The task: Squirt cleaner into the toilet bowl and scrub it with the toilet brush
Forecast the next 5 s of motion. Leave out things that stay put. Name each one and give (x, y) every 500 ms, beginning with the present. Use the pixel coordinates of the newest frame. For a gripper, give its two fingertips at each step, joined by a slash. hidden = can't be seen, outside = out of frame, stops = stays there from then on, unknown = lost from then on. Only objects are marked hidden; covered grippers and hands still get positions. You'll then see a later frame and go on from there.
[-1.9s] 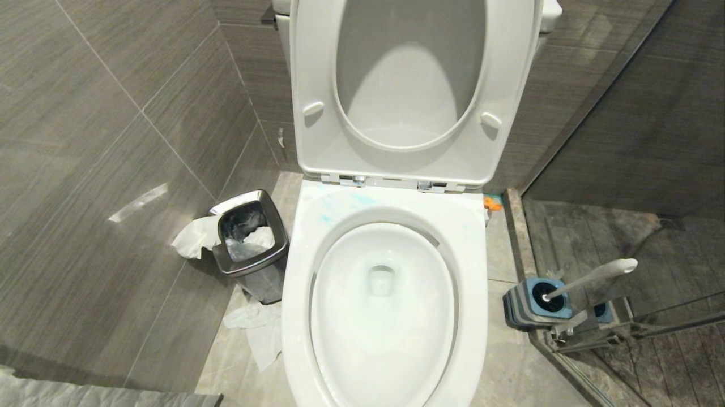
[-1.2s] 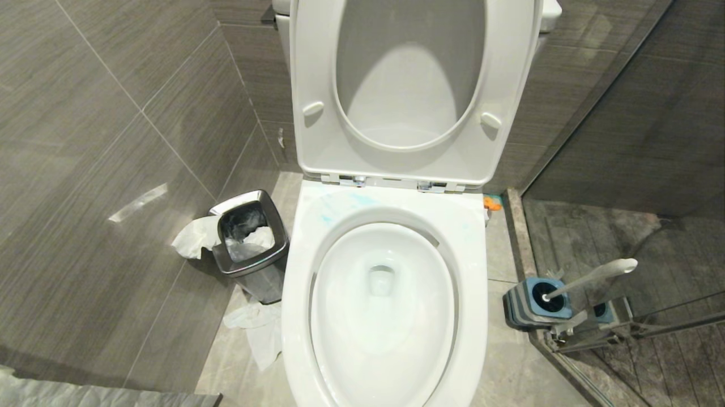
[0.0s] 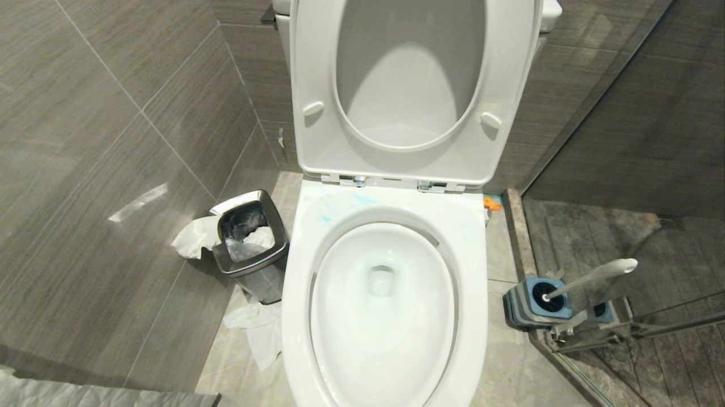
white cleaner bottle with orange cap: (476, 211) (476, 211) (476, 211) (476, 211) (476, 211) (484, 199) (495, 183) (504, 174) hidden hidden hidden

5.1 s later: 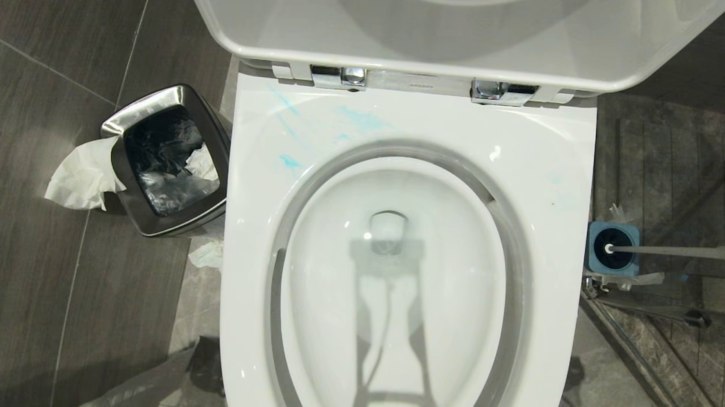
black robot gripper: outside outside outside outside (594, 244)/(607, 224) (577, 251)/(590, 234) (558, 250)/(568, 234) (544, 246)/(553, 229) (528, 240)/(538, 216) (516, 231)/(530, 202) (508, 220)/(526, 189)

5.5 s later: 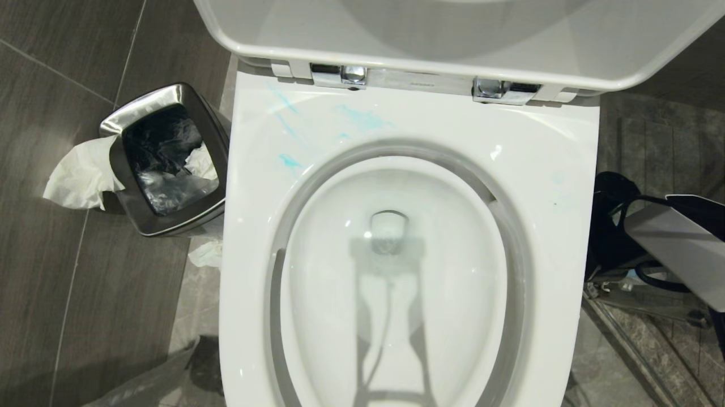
black robot gripper: (498, 209)/(521, 175) (493, 203)/(518, 169) (489, 198)/(515, 165) (487, 195)/(514, 163) (486, 193)/(513, 162) (486, 193)/(511, 165) (488, 190)/(511, 164) (490, 186)/(513, 161) (499, 176)/(522, 152) (529, 154)/(553, 128) (565, 132)/(589, 105)

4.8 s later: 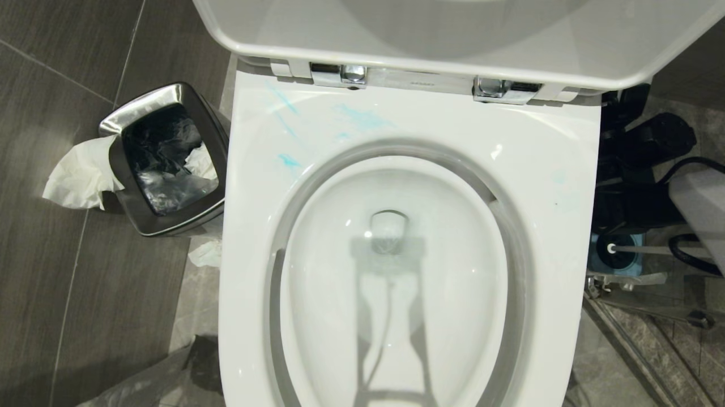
white cleaner bottle with orange cap: hidden hidden hidden (667, 116) (693, 144) (700, 161) (705, 165) (709, 169) (711, 179) (710, 191) (709, 200)
black robot gripper: (548, 141)/(572, 114) (587, 118)/(611, 92) (617, 96)/(642, 78) (661, 90)/(687, 81) (689, 110)/(718, 104) (698, 123)/(724, 118) outside outside outside outside outside

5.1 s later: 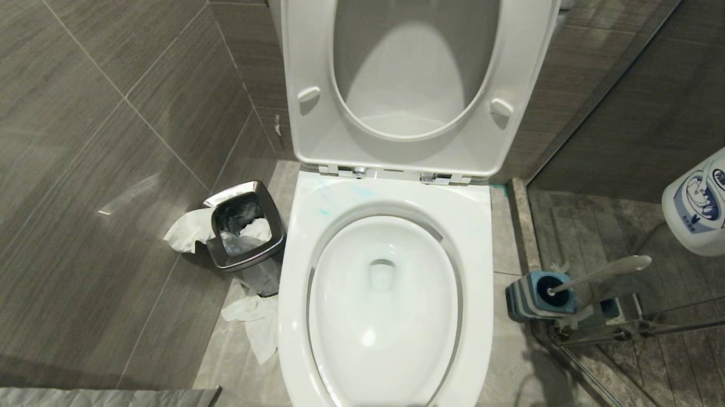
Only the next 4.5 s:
white cleaner bottle with orange cap: (709, 201) (709, 226) (714, 228) (693, 195) (659, 156) (598, 135) (548, 154) (528, 159) (516, 153) (506, 167)
black robot gripper: outside outside outside outside (628, 138)/(677, 98) (561, 140)/(604, 115) (511, 162)/(557, 142) (495, 170)/(541, 148) (487, 171)/(535, 141) (492, 193)/(528, 150)

